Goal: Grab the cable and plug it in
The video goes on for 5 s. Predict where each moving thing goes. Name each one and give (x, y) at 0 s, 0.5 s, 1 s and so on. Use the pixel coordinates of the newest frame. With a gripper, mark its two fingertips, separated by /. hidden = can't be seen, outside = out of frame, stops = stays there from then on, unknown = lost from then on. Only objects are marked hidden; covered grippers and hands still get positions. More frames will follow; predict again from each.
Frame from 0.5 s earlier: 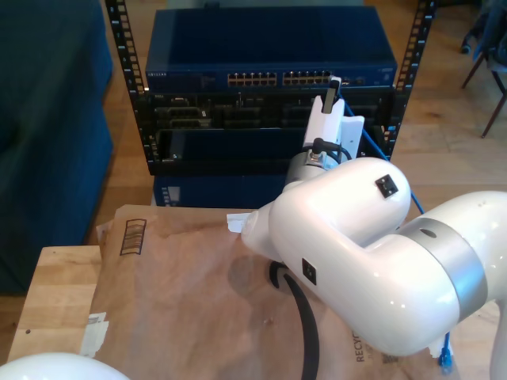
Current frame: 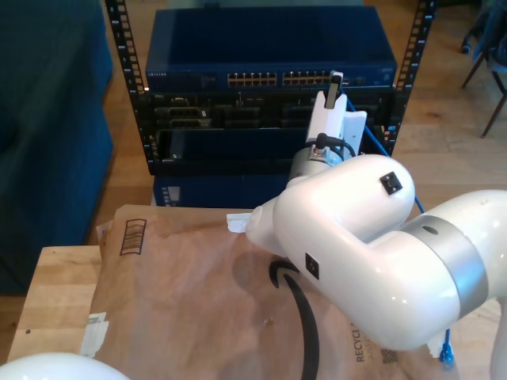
blue ethernet cable: (415, 199) (414, 201) (412, 203) (411, 204) (412, 203) (412, 201) (408, 205) (402, 211) stops
robot gripper: (337, 74)/(336, 82) (335, 75)/(333, 82) (332, 76)/(330, 83) (329, 77)/(327, 84) (331, 76)/(329, 83) (333, 75)/(331, 82) (331, 74)/(329, 81) (328, 71)/(326, 79) (328, 71)/(325, 90) (346, 72)/(340, 104) (392, 75)/(385, 121)

